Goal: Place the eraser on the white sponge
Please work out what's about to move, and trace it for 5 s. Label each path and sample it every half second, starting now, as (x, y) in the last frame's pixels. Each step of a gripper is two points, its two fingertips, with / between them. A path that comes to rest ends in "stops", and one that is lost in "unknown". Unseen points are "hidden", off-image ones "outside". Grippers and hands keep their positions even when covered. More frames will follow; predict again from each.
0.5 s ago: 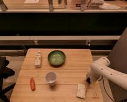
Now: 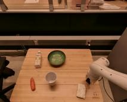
black eraser: (88, 81) (88, 81) (88, 82) (88, 82) (88, 82) (87, 83) (87, 83) (87, 83) (86, 83) stops
robot's right gripper: (89, 81)/(88, 80) (89, 81)/(88, 80) (89, 82)/(88, 81) (89, 82)/(88, 81) (89, 83)/(86, 80) (89, 84)/(86, 81) (89, 84)/(86, 81) (88, 84)/(85, 81) (88, 84)/(85, 81) (88, 85)/(84, 81) (89, 86)/(82, 80)

